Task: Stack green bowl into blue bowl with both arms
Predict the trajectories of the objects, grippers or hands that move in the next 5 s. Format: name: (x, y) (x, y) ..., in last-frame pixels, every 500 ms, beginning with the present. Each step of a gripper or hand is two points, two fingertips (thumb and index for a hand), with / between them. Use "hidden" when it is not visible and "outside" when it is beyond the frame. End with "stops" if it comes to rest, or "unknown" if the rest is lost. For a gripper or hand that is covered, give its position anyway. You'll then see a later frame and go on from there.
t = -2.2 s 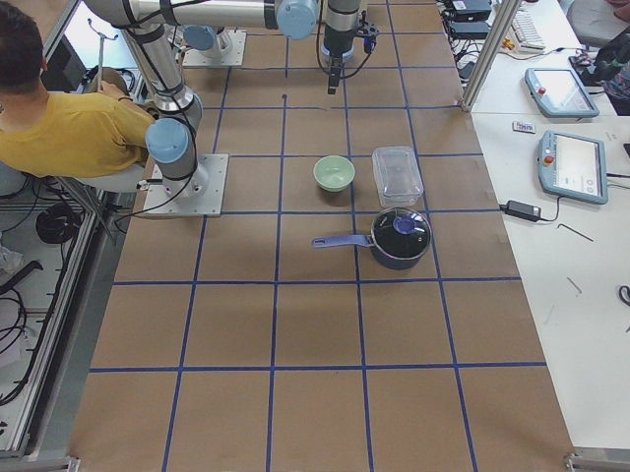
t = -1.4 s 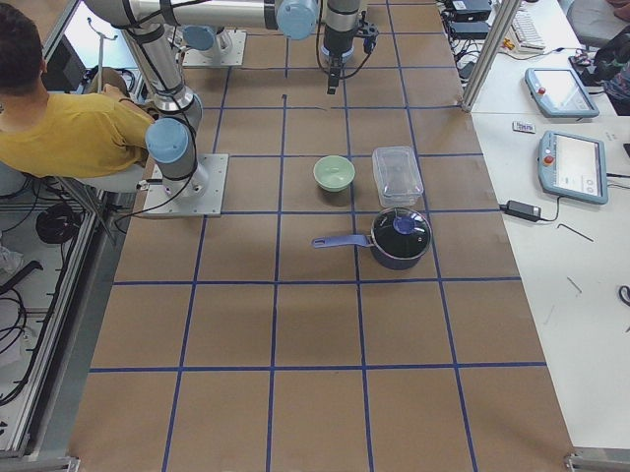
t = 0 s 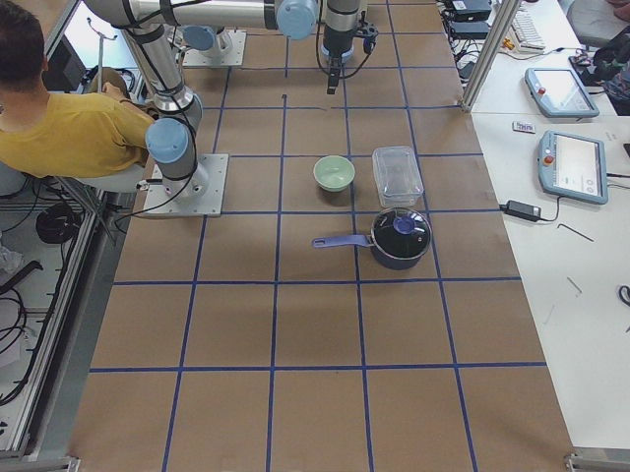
reacher stick with green handle: (100, 59) (100, 59) (100, 59) (100, 59) (100, 59) (100, 59) (101, 59) (103, 57) (104, 55) (106, 42) (101, 34)
right gripper: (332, 94)/(333, 89) (332, 94)/(333, 89) (332, 94)/(333, 89) (332, 95)/(333, 90) (332, 96)/(333, 91) (332, 97)/(333, 92) (335, 102)/(335, 97) (343, 120)/(343, 114) (351, 138)/(351, 132) (355, 157)/(355, 150) (355, 167)/(355, 160)
human hand on the right: (100, 89)/(104, 84) (101, 90)/(104, 84) (101, 90)/(104, 84) (101, 90)/(104, 85) (101, 90)/(105, 84) (101, 90)/(105, 83) (101, 90)/(106, 83) (101, 91)/(106, 85) (101, 91)/(107, 86) (106, 85)/(112, 80) (108, 82)/(114, 76)

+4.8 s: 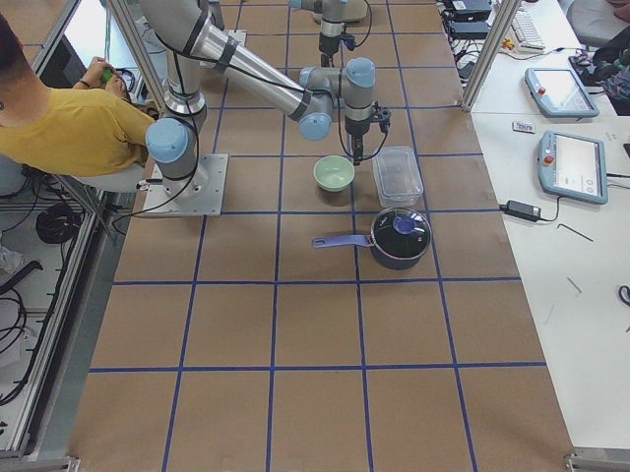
green bowl: (334, 173) (334, 173) (334, 173) (338, 172) (350, 169) (352, 142) (348, 109) (338, 94) (332, 88) (331, 90) (330, 92)
reacher stick with green handle: (107, 35) (95, 32) (83, 28) (75, 25) (72, 25) (60, 37) (47, 52) hidden hidden hidden hidden
right gripper: (356, 166)/(356, 159) (353, 168)/(353, 162) (349, 169)/(349, 164) (348, 167)/(348, 162) (353, 158)/(353, 154) (354, 130)/(354, 126) (351, 98)/(351, 94) (342, 85)/(342, 81) (337, 79)/(337, 75) stops
left gripper: (326, 76)/(326, 72) (333, 73)/(333, 69) (339, 71)/(339, 66) (344, 70)/(344, 65) outside outside outside outside outside outside outside
human hand on the left: (106, 68)/(111, 66) (102, 65)/(103, 65) (97, 63)/(94, 64) (94, 61)/(88, 64) (91, 60)/(85, 64) (96, 65)/(91, 69) (95, 69)/(90, 73) (62, 59)/(57, 64) (45, 54)/(40, 59) outside outside

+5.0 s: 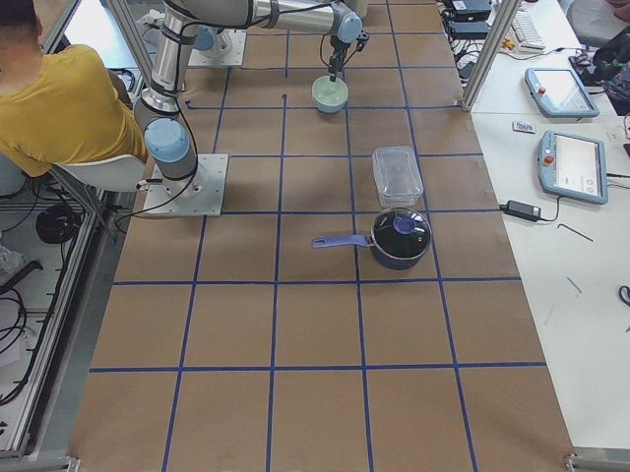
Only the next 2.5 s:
right gripper: (333, 82)/(333, 76) (347, 84)/(347, 79) (358, 89)/(359, 84) (349, 93)/(350, 88) (339, 97)/(340, 92) (331, 100)/(332, 95)

